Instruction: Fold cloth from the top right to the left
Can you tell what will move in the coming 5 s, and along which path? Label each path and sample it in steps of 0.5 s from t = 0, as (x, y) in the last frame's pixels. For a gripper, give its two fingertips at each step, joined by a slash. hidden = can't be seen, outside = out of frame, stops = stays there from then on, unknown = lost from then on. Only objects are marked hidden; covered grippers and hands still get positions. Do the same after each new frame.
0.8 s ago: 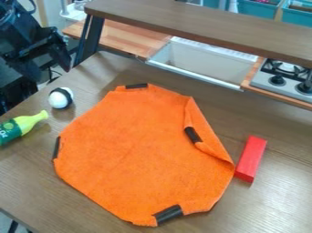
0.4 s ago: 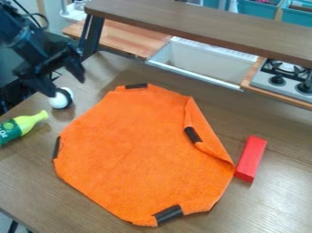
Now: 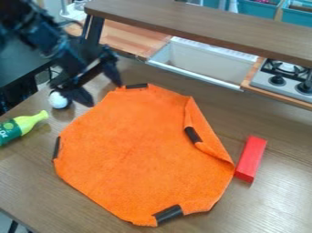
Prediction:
orange cloth: (143, 153) (143, 153) (143, 153) (145, 153) (147, 153) (150, 153) (150, 152) (142, 155) (129, 153) (119, 150) (113, 148)
black robot gripper: (92, 106)/(120, 86) (128, 117)/(158, 102) (165, 129)/(196, 119) (185, 135)/(210, 129) (195, 138)/(209, 135) (206, 140)/(210, 139) (199, 106)/(203, 104) (165, 98)/(170, 96) (117, 97)/(120, 94) (61, 122)/(72, 119) (27, 137)/(43, 134)

